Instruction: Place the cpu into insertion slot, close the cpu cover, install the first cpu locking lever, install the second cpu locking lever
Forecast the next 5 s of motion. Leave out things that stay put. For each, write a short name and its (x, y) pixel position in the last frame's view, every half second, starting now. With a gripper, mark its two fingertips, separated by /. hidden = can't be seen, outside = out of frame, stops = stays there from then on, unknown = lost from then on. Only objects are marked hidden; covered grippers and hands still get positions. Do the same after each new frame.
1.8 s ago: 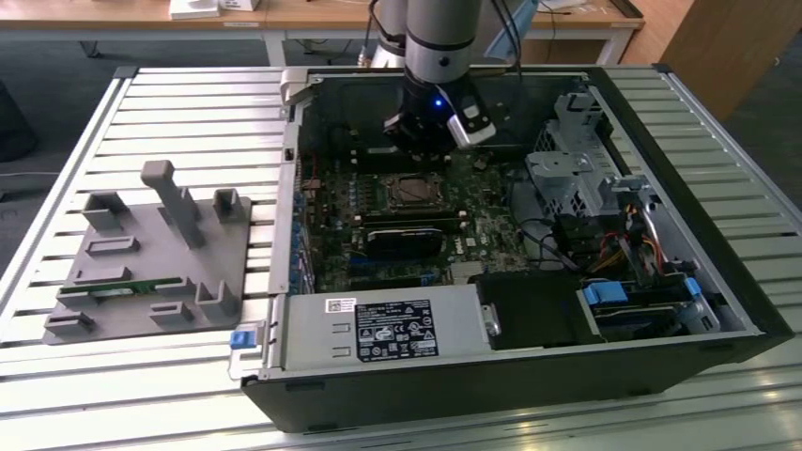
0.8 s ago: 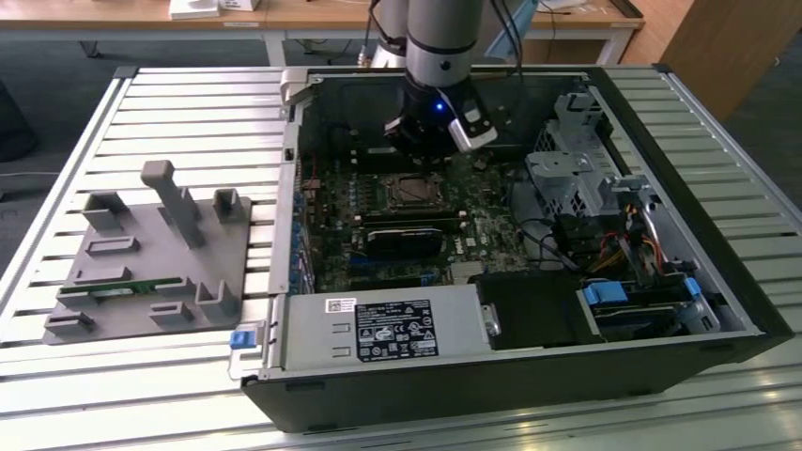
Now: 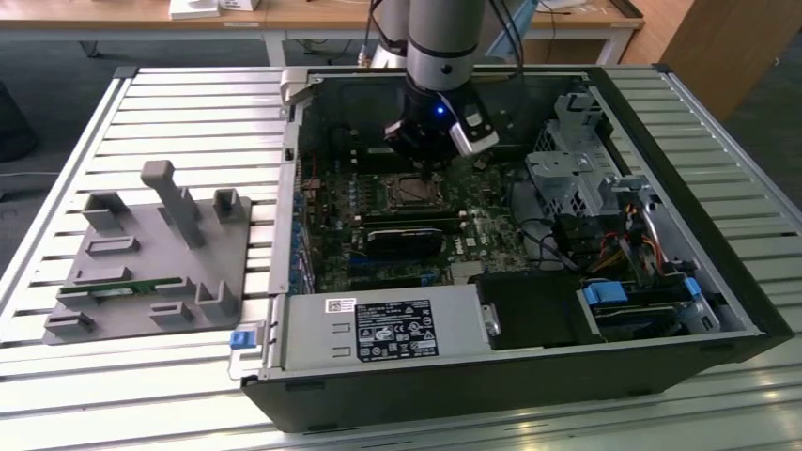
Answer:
gripper: (424, 186)/(424, 186) (424, 187)/(424, 187) (425, 183)/(425, 183) (427, 173)/(426, 173) (427, 173)/(427, 173) (427, 172)/(427, 172) (428, 181)/(428, 181) (428, 188)/(428, 188) (429, 197)/(428, 197) (430, 203)/(430, 203) (428, 207)/(427, 207)

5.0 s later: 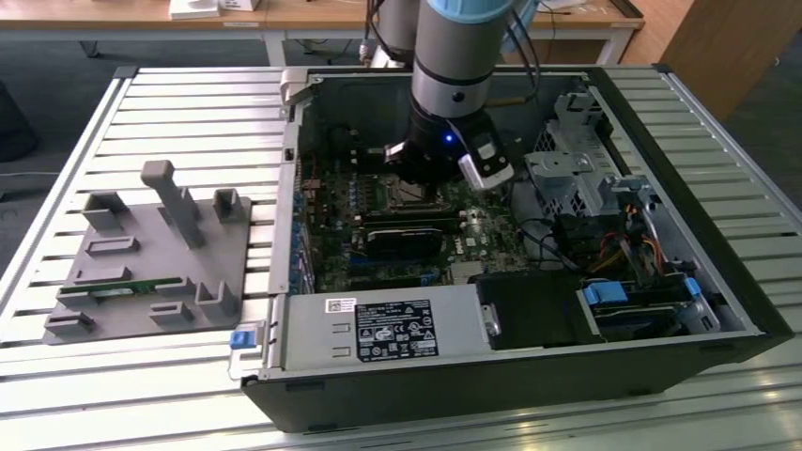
metal cpu locking lever: (432, 194) (427, 196) (424, 197) (422, 198) (421, 199) (420, 200) stops
gripper: (428, 207)/(427, 207) (418, 208)/(418, 209) (412, 210)/(411, 210) (410, 212)/(409, 213) (408, 215)/(408, 215) (407, 217)/(406, 217) (404, 217)/(403, 217) (400, 219)/(400, 219) (397, 221)/(397, 221) stops

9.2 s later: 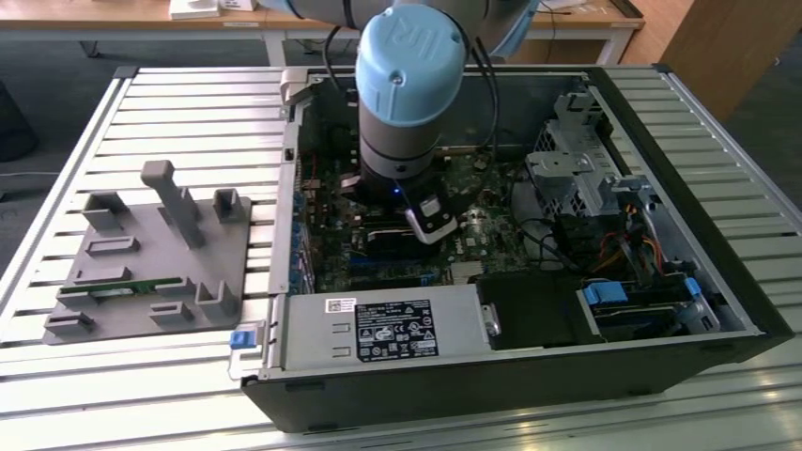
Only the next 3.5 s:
gripper: (388, 221)/(388, 221) (386, 222)/(385, 222) (385, 221)/(385, 221) (385, 220)/(385, 220) (385, 219)/(385, 219) (385, 215)/(385, 215) (385, 210)/(385, 210) (385, 203)/(385, 203)

